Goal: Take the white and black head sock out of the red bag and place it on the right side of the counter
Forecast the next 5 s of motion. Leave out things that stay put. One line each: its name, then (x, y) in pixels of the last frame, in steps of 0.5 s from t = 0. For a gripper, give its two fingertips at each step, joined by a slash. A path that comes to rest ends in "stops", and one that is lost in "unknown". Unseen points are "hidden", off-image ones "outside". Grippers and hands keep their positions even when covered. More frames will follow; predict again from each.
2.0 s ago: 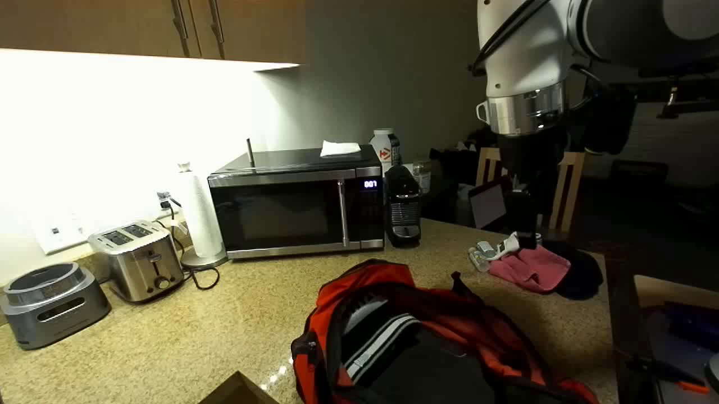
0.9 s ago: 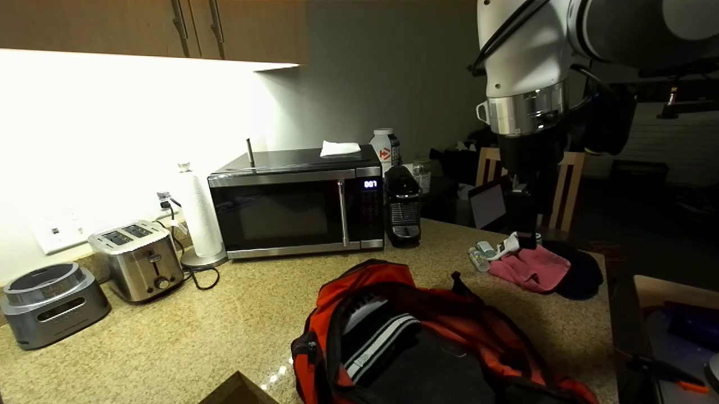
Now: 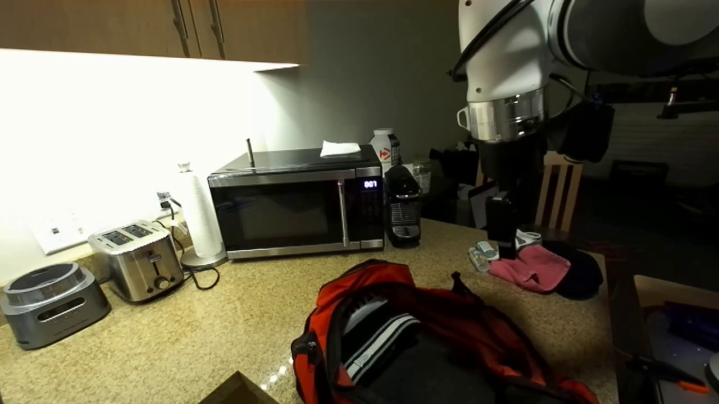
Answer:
black robot gripper: (507, 259)/(513, 237) (479, 277)/(490, 252) (453, 292)/(468, 267) (429, 296)/(448, 273) (407, 299)/(432, 278) (389, 302)/(420, 281) (383, 304)/(416, 285) (386, 308)/(421, 290) (388, 315)/(423, 296) (385, 326)/(420, 307) (376, 335)/(411, 318)

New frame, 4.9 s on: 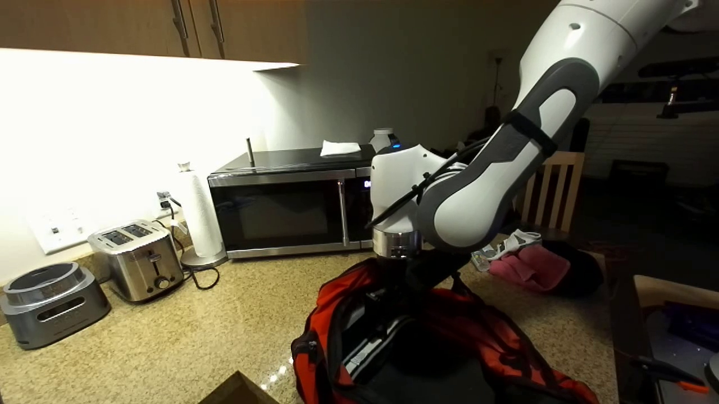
black and white beanie: (375, 336) (374, 335) (374, 334) (374, 334) (375, 337) (374, 336) (393, 336) (413, 334) (420, 310) (425, 276) (425, 242)
black robot gripper: (377, 336)/(412, 319) (365, 330)/(401, 311) (362, 328)/(398, 309) (365, 333)/(400, 314) (375, 332)/(391, 322) (379, 329)/(386, 325) (397, 316)/(403, 313) (414, 302)/(421, 298) (426, 266)/(434, 262) (436, 232)/(444, 228) (439, 205)/(446, 203)

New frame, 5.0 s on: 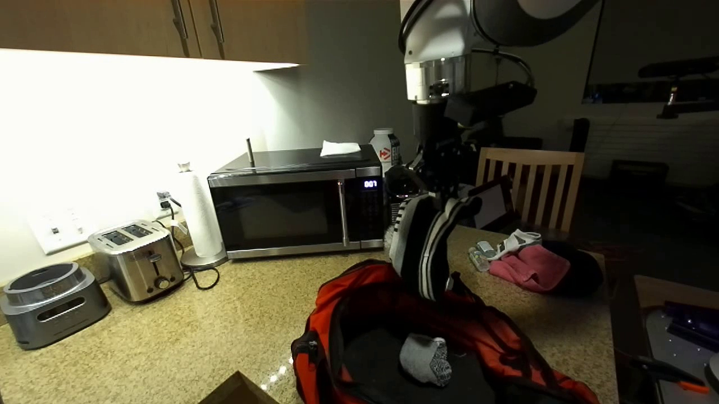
black and white beanie: (425, 242) (429, 230) (445, 223) (463, 214) (470, 209) (477, 205) (483, 201) (483, 200) (484, 198) (486, 194) (488, 190)
black robot gripper: (439, 205)/(446, 203) (442, 198)/(449, 196) (456, 192)/(462, 190) (469, 184)/(476, 182) (477, 180)/(484, 177) (485, 175)/(492, 173) (492, 172)/(499, 169) (491, 171)/(498, 169) (492, 169)/(499, 167) (494, 166)/(500, 164) (496, 163)/(502, 161)

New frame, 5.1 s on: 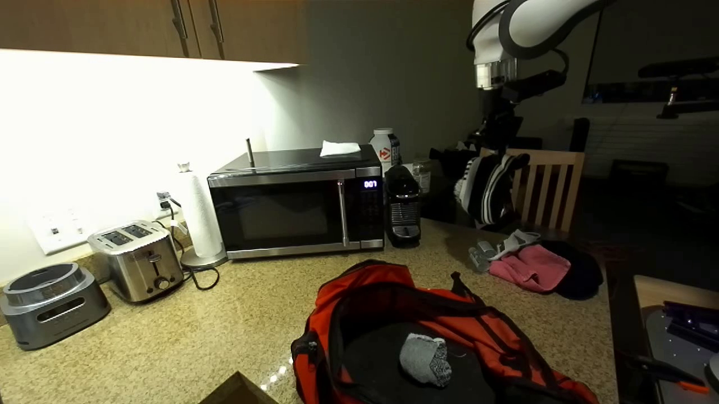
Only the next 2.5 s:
black and white beanie: (489, 189) (489, 216) (489, 244) (489, 263) stops
black robot gripper: (497, 163)/(502, 160) (491, 162)/(505, 158) (485, 162)/(507, 155) (481, 162)/(509, 153) (484, 164)/(508, 153) (483, 168)/(502, 154)

